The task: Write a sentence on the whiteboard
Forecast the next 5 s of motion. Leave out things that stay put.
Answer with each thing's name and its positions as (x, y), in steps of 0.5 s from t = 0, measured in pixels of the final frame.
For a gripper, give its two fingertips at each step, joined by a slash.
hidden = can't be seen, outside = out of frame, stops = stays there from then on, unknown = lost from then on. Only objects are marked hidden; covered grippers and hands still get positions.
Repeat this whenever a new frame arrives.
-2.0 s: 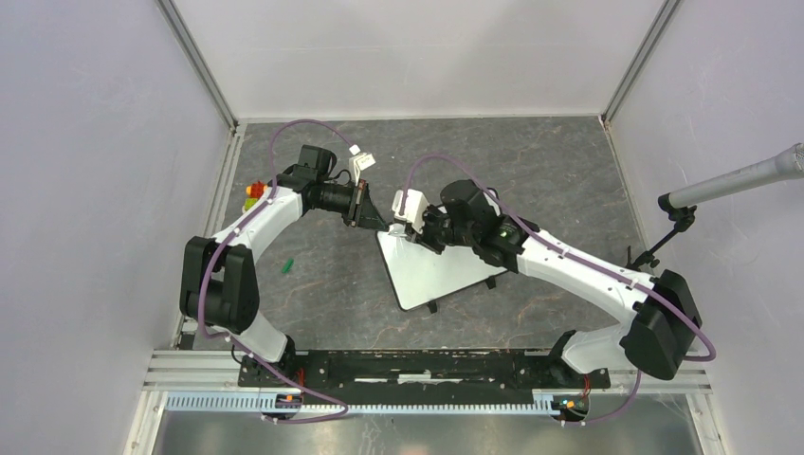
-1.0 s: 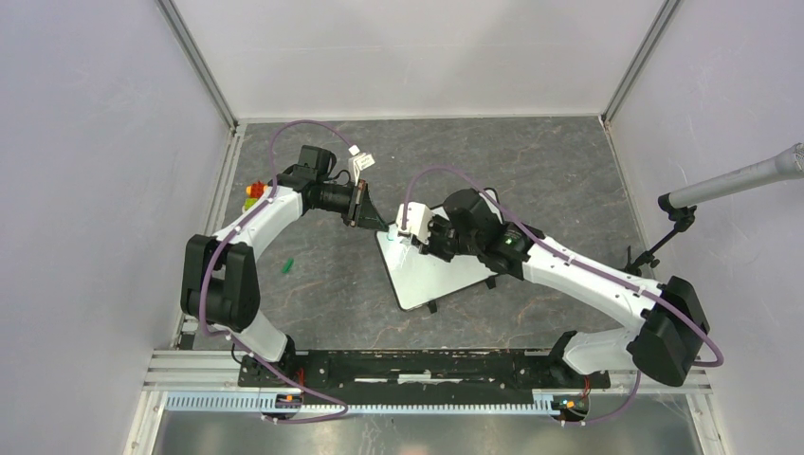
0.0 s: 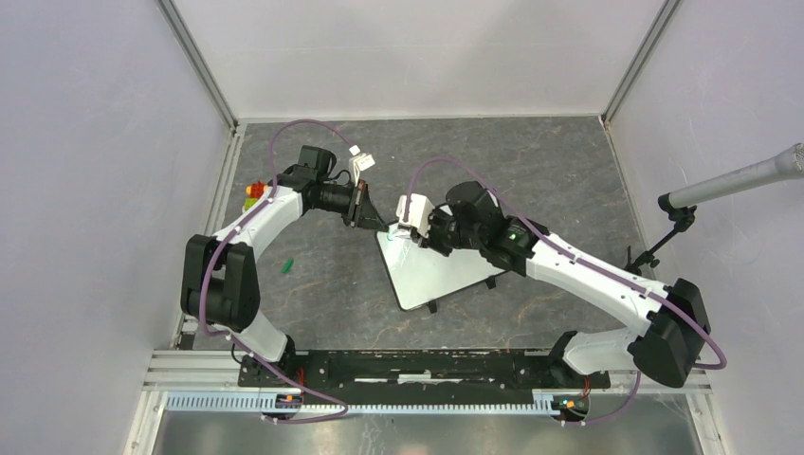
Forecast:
green whiteboard marker: (412, 236) (414, 239) (418, 238) (423, 235) (422, 233) (420, 234) (423, 240) (428, 246) (430, 242) stops
robot's right gripper: (414, 238)/(415, 235) (416, 236)/(417, 233) (421, 240)/(422, 237) (427, 237)/(428, 234) (423, 236)/(424, 233) (420, 233)/(421, 230) (425, 245)/(426, 242) (430, 245)/(431, 242) (431, 240)/(432, 237) (434, 237)/(434, 234) (437, 233)/(438, 230)

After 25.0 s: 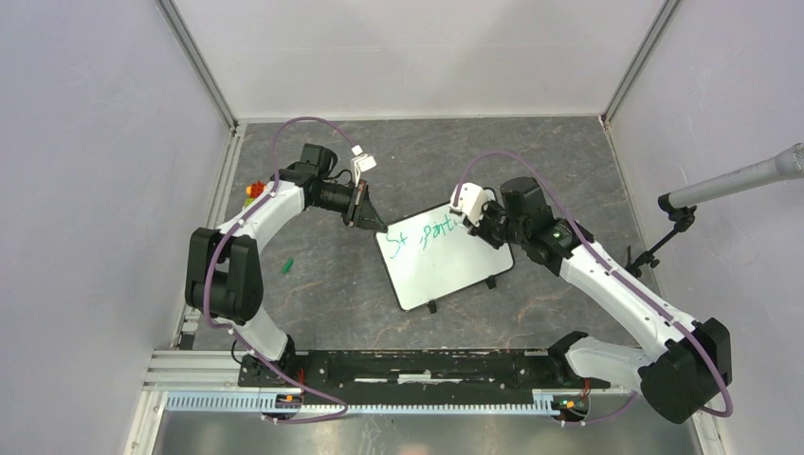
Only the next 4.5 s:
green whiteboard marker: (471, 229) (474, 229) (471, 226) (469, 223) (474, 221) (482, 216) stops

